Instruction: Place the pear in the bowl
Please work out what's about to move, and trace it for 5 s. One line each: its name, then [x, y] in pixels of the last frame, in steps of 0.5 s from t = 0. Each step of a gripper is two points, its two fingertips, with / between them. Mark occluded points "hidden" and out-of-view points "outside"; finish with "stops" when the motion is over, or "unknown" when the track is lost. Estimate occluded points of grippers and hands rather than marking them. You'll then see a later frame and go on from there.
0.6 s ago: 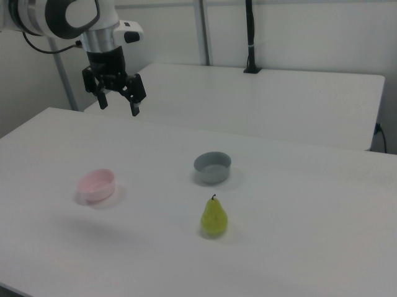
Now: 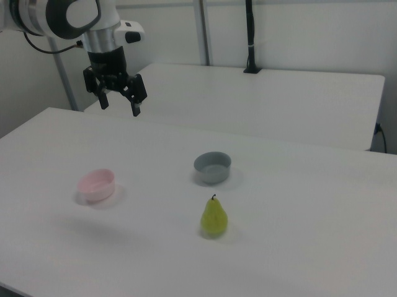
green pear: [214, 218] [214, 218] [214, 218] [214, 218] [214, 218] [214, 218] [214, 218] [214, 218] [214, 218] [211, 215] [199, 192]
gripper: [136, 114]/[107, 108] [137, 114]/[108, 108] [139, 115]/[110, 109] [166, 113]/[132, 115] [190, 124]/[154, 128] [218, 161]/[183, 160] [221, 187]/[188, 185] [227, 202]/[195, 198] [227, 215]/[197, 210] [222, 217]/[202, 213] [214, 193]/[193, 190]

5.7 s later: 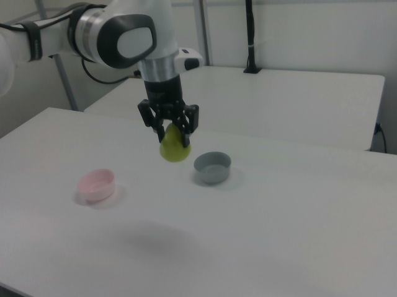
green pear: [174, 144] [147, 146] [121, 149] [98, 153] [95, 167] [93, 176] [91, 181] stops
gripper: [187, 146]/[166, 143] [149, 122]/[129, 119] [116, 130]/[97, 126] [108, 155]/[90, 152] [104, 170]/[87, 167] [102, 177]/[85, 174] [107, 173]/[82, 168] [116, 139]/[91, 135] [130, 123]/[105, 119] [155, 122]/[127, 119] [155, 121]/[127, 116]

